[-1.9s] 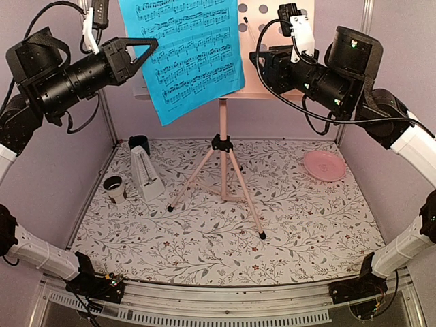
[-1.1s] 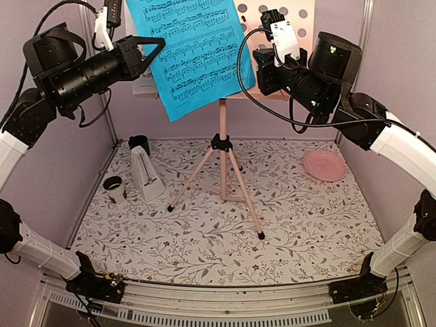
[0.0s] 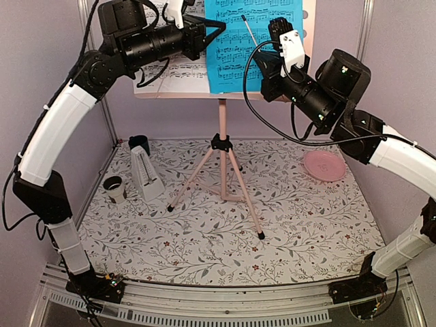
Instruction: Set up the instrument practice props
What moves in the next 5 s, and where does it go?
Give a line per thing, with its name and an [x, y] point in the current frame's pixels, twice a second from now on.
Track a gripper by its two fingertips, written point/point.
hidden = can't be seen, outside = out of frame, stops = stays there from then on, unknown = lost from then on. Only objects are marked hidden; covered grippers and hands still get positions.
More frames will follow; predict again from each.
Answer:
blue sheet music page: [254, 40] [262, 40] [263, 40] [261, 43] stops
robot's left gripper: [223, 27]/[223, 27] [230, 28]/[230, 28] [235, 30]/[235, 30] [226, 26]/[238, 33] [191, 12]/[211, 22] [149, 62]/[167, 78] [155, 168]/[169, 185] [175, 170]/[189, 182] [191, 143]/[204, 153] [193, 156]/[204, 166] [191, 175]/[197, 181]
robot's right gripper: [253, 54]/[253, 54] [253, 54]/[254, 54] [253, 54]/[254, 54] [252, 54]/[260, 50] [258, 55]/[268, 51] [266, 67]/[288, 49] [255, 182]/[266, 160] [244, 192]/[261, 180] [237, 195]/[253, 186] [239, 196]/[252, 189] [241, 198]/[248, 194]

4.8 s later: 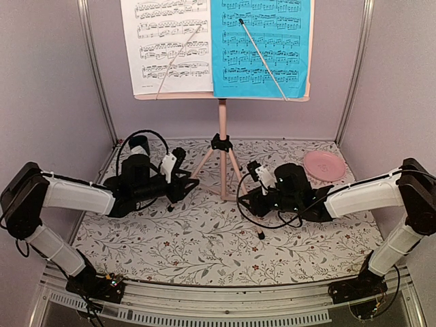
blue sheet music page: [260, 44] [264, 42] [268, 38] stops
white sheet music page: [169, 42] [178, 40] [187, 37] [191, 35] stops
pink tripod music stand: [222, 112] [227, 108] [232, 102] [234, 98] stops
white metronome: [146, 176] [146, 176] [146, 176] [146, 176] [146, 176] [146, 176] [146, 176] [146, 176] [147, 177] [160, 189] [193, 212]
robot's left gripper: [190, 175]/[198, 182] [196, 172]/[199, 176] [203, 162]/[205, 164] [205, 155]/[207, 157] [177, 144]/[190, 150] [125, 140]/[146, 140] [120, 149]/[143, 142] [129, 154]/[152, 145] [133, 163]/[146, 157] [144, 169]/[158, 164] [184, 191]/[200, 190]
robot's right gripper: [240, 199]/[249, 193] [246, 191]/[250, 189] [249, 179]/[252, 177] [252, 170]/[254, 168] [250, 169]/[261, 163] [251, 155]/[271, 144] [256, 155]/[276, 147] [255, 155]/[276, 148] [255, 155]/[275, 148] [257, 150]/[277, 143] [262, 152]/[282, 144]

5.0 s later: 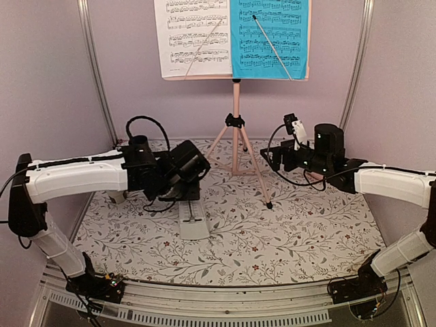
white metronome: [191, 212] [224, 216] [242, 218] [242, 218] [242, 218] [242, 219] [242, 219] [242, 219] [244, 226] [238, 229] [233, 232]
robot's left gripper: [180, 190]/[196, 189] [230, 200]/[246, 200] [228, 195]/[261, 198] [173, 172]/[202, 167] [162, 186]/[189, 183] [169, 193]/[193, 199] [176, 195]/[197, 207] [178, 196]/[199, 209] [183, 207]/[200, 224] [201, 234]/[211, 259] [211, 234]/[221, 258]
robot's right gripper: [262, 151]/[282, 144] [268, 153]/[288, 146] [273, 155]/[292, 150] [247, 170]/[270, 174] [227, 195]/[255, 194] [232, 202]/[253, 196] [230, 201]/[255, 192] [225, 200]/[253, 197] [235, 207]/[252, 201] [229, 217]/[241, 205] [226, 217]/[238, 205]

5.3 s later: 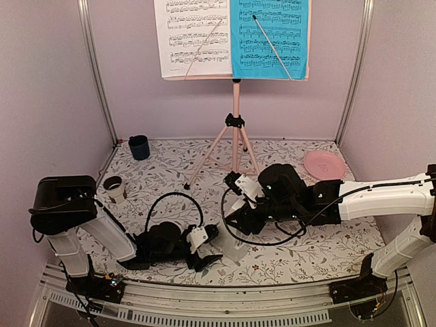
white metronome: [233, 233] [233, 234] [233, 233] [231, 227] [225, 220] [225, 220] [225, 220] [220, 223] [213, 226] stops
robot's left gripper: [212, 234]/[222, 256] [213, 234]/[222, 253] [213, 234]/[222, 253] [195, 221]/[212, 244] [187, 213]/[206, 233] [179, 210]/[196, 224] [180, 209]/[195, 221] [179, 208]/[193, 219] [179, 206]/[195, 219] [183, 207]/[200, 223] [204, 204]/[230, 217]
robot's right gripper: [226, 219]/[238, 206] [226, 220]/[238, 207] [227, 220]/[238, 208] [226, 207]/[241, 200] [209, 195]/[239, 189] [264, 203]/[277, 200] [249, 220]/[254, 218] [233, 232]/[237, 229] [228, 242]/[235, 236] [237, 238]/[243, 232] [240, 235]/[247, 227]

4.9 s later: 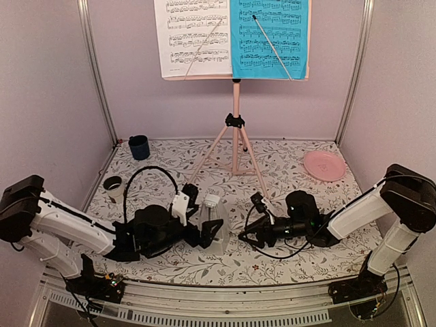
white metronome: [213, 226] [213, 226] [210, 218] [210, 201] [207, 197] [206, 196] [206, 196] [207, 198] [207, 200] [209, 203] [212, 203]
robot's left gripper: [199, 207]/[222, 222] [206, 206]/[227, 212] [208, 197]/[230, 208] [209, 175]/[233, 188] [209, 172]/[233, 185] [207, 172]/[231, 185] [208, 173]/[232, 186] [210, 175]/[233, 190] [210, 177]/[233, 193] stops
robot's right gripper: [239, 236]/[246, 229] [242, 233]/[250, 225] [237, 229]/[245, 222] [232, 221]/[237, 213] [228, 212]/[232, 207] [228, 210]/[232, 205] [226, 211]/[231, 205] [230, 208]/[230, 208] [230, 210]/[230, 210] [235, 207]/[235, 207] [241, 212]/[243, 211]

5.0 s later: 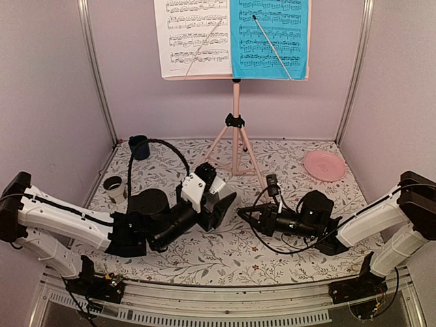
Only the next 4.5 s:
white metronome: [211, 202] [222, 213] [227, 224] stops
robot's left gripper: [213, 176]/[234, 193] [224, 189]/[239, 204] [232, 201]/[245, 217] [221, 186]/[235, 206] [215, 190]/[227, 206] [219, 196]/[227, 209] [218, 198]/[226, 209] [219, 197]/[227, 209] stops
robot's right gripper: [239, 211]/[241, 210] [253, 218]/[261, 210] [252, 201]/[266, 194] [260, 146]/[275, 149] [257, 113]/[267, 124] [263, 100]/[267, 115] [257, 146]/[263, 152] [237, 185]/[242, 189] [229, 195]/[235, 200] [226, 195]/[233, 199]

